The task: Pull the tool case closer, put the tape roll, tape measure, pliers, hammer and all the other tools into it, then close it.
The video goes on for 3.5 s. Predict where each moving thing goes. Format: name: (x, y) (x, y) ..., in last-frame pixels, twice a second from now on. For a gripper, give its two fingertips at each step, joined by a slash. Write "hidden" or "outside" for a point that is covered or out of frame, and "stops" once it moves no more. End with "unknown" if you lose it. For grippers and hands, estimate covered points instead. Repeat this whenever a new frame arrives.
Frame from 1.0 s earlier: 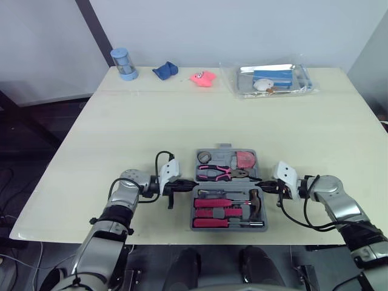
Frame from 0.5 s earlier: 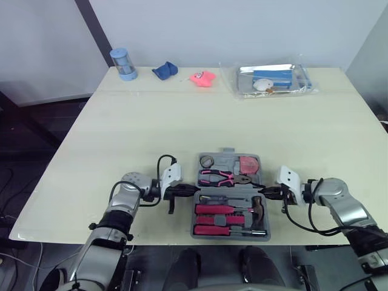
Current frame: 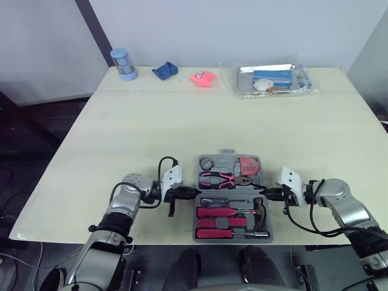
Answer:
grey tool case: (232, 199) (232, 199) (232, 199) (230, 199) (228, 198) (229, 202) (231, 211) (233, 218)
left gripper: (202, 192)/(201, 192) (201, 193)/(200, 193) (208, 204)/(206, 202) (214, 221)/(213, 219) (215, 225)/(214, 222) (197, 221)/(194, 213) (168, 214)/(161, 197) (144, 209)/(135, 185)
right gripper: (259, 193)/(260, 192) (262, 193)/(263, 192) (262, 174)/(270, 167) (250, 166)/(253, 164) (241, 163)/(244, 162) (251, 172)/(254, 166) (272, 189)/(276, 174) (289, 202)/(294, 181)

